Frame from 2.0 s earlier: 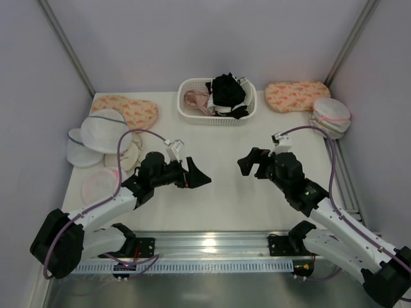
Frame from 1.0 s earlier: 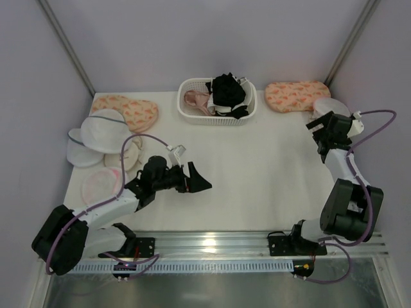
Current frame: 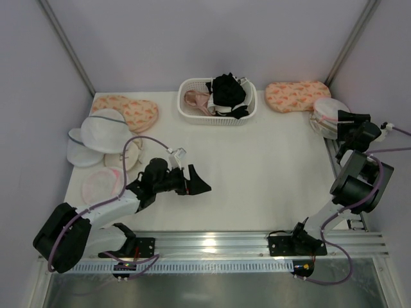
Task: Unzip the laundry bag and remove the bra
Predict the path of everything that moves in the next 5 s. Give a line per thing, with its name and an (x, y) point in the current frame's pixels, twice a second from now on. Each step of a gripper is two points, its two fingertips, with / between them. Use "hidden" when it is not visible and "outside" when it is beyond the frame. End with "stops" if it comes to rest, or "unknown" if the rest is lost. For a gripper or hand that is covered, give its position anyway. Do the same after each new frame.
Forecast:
white mesh laundry bag with pink zipper: (332, 114) (332, 114) (331, 114) (330, 113) (330, 112) (329, 111) (329, 112) (326, 113) (319, 116) (290, 148) (262, 167)
robot's left gripper: (198, 188)/(211, 188) (200, 186)/(212, 187) (200, 187)/(212, 189) (200, 188)/(211, 190) (199, 189)/(211, 190) (199, 190)/(211, 191) (197, 190)/(209, 191) (196, 191)/(208, 193) (196, 189)/(207, 191) (187, 184)/(199, 185) (194, 190)/(201, 185)
robot's right gripper: (340, 112)/(339, 124) (335, 109)/(334, 121) (321, 114)/(322, 126) (324, 108)/(325, 119) (326, 109)/(327, 120) (323, 111)/(327, 122) (329, 110)/(333, 122) (329, 117)/(329, 118) (320, 116)/(320, 116) (298, 142)/(298, 142) (270, 171)/(270, 171)

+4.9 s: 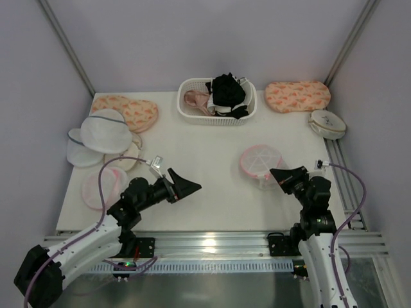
white mesh laundry bag with pink zipper: (264, 166) (246, 171) (229, 177) (227, 174) (224, 178) (216, 180) (208, 183) (206, 184) stops
robot's left gripper: (193, 190)/(200, 185) (211, 185)/(217, 178) (220, 182)/(226, 173) (215, 192)/(223, 180) (215, 192)/(223, 179) (213, 182)/(215, 179) (209, 183)/(209, 182) (206, 185)/(206, 184) stops
robot's right gripper: (271, 170)/(271, 170) (259, 170)/(259, 170) (241, 174)/(241, 174) (240, 169)/(240, 169) (234, 176)/(234, 176) (232, 180)/(232, 180) (229, 179)/(238, 182) (227, 192)/(239, 189) (223, 198)/(231, 195) (217, 193)/(224, 190) (216, 193)/(223, 191)

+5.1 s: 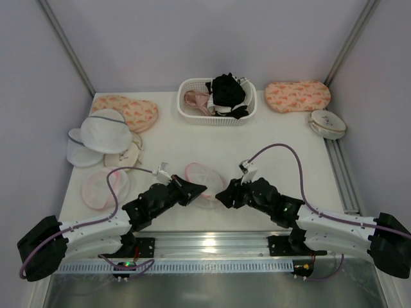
white mesh laundry bag with pink zipper: (205, 185) (204, 185) (204, 185) (208, 185) (216, 185) (218, 184) (211, 191) (212, 197) (209, 198) (210, 198) (215, 189)
robot's left gripper: (206, 187)/(206, 186) (205, 186)/(205, 186) (205, 187)/(205, 187) (204, 192)/(204, 192) (208, 183)/(214, 181) (202, 183)/(215, 177) (185, 204)/(197, 195) (193, 204)/(202, 194) (201, 191)/(201, 191) (198, 192)/(199, 192) (209, 189)/(209, 189)
robot's right gripper: (216, 195)/(223, 193) (216, 198)/(221, 196) (218, 194)/(218, 194) (233, 192)/(233, 191) (239, 191)/(239, 191) (237, 194)/(237, 194) (211, 212)/(211, 212) (205, 211)/(205, 211) (208, 210)/(208, 210) (228, 211)/(228, 211) (241, 184)/(241, 184)

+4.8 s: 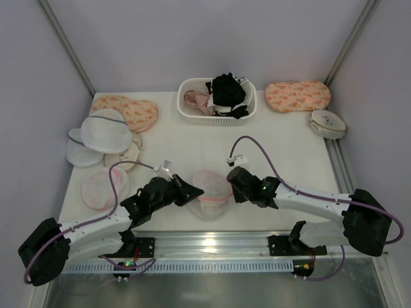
white mesh laundry bag with pink zipper: (210, 194) (225, 180) (230, 180) (230, 188) (229, 193) (228, 194) (222, 192) (215, 187) (214, 182) (220, 180) (215, 183)
robot's left gripper: (202, 191)/(202, 191) (221, 181)/(221, 180) (209, 181)/(220, 172) (197, 194)/(207, 185) (204, 204)/(216, 194) (222, 195)/(223, 195) (219, 192)/(219, 192) (210, 183)/(210, 183) (206, 186)/(206, 186) (203, 191)/(215, 183) (192, 194)/(203, 186)
robot's right gripper: (237, 193)/(237, 193) (252, 173)/(252, 173) (256, 176)/(256, 176) (223, 204)/(223, 204) (214, 208)/(214, 208) (215, 207)/(215, 207) (218, 210)/(218, 209) (228, 211)/(228, 211) (240, 186)/(240, 186) (249, 177)/(249, 177) (237, 190)/(237, 190)

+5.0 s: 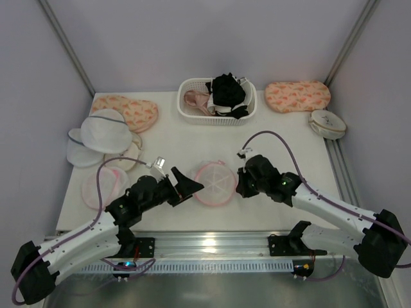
white mesh laundry bag with pink zipper: (215, 183) (207, 184) (205, 183) (209, 183) (211, 184) (213, 185) (215, 185) (219, 185) (231, 187) (241, 192) (250, 195)
pink satin bra: hidden hidden hidden hidden hidden hidden hidden hidden (228, 188) (237, 191) (241, 192)
robot's left gripper: (192, 194)/(203, 186) (196, 211)/(208, 201) (201, 209)/(213, 198) (196, 192)/(200, 186) (202, 192)/(202, 192) (199, 192)/(201, 190) (199, 192)/(203, 189) (207, 188)/(210, 185) (243, 181)/(243, 181) (263, 187)/(266, 186) (276, 195)/(279, 195)
robot's right gripper: (237, 190)/(237, 190) (218, 205)/(218, 205) (211, 203)/(211, 203) (213, 205)/(213, 205) (216, 206)/(216, 206) (231, 204)/(231, 204) (233, 200)/(249, 194) (240, 189)/(259, 183) (259, 174)/(278, 174) (271, 168)/(292, 172) (279, 167)/(299, 173)

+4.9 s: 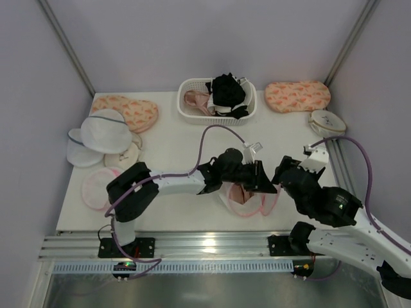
white mesh laundry bag with pink zipper: (249, 195) (254, 198) (259, 200) (259, 200) (257, 200) (256, 201) (255, 203) (254, 205) (248, 206) (244, 205) (241, 204)
pink satin bra: (241, 192) (241, 192) (241, 192) (241, 192) (237, 194) (235, 195) (235, 198) (234, 202) (248, 176) (247, 131) (237, 84)
robot's left gripper: (275, 193)/(277, 192) (256, 193)/(269, 194) (227, 172)/(245, 178) (227, 186)/(229, 187) (224, 191)/(224, 191) (224, 191)/(224, 191) (223, 192)/(223, 192) (222, 189)/(222, 189) (214, 194)/(214, 194) (208, 197)/(208, 197) (207, 197)/(207, 197)
robot's right gripper: (277, 168)/(298, 174) (288, 168)/(308, 175) (276, 171)/(296, 176) (255, 182)/(265, 183) (232, 193)/(246, 190) (227, 197)/(239, 194) (231, 195)/(232, 195) (226, 212)/(226, 212) (246, 169)/(247, 169) (245, 114)/(245, 113) (231, 54)/(232, 54)

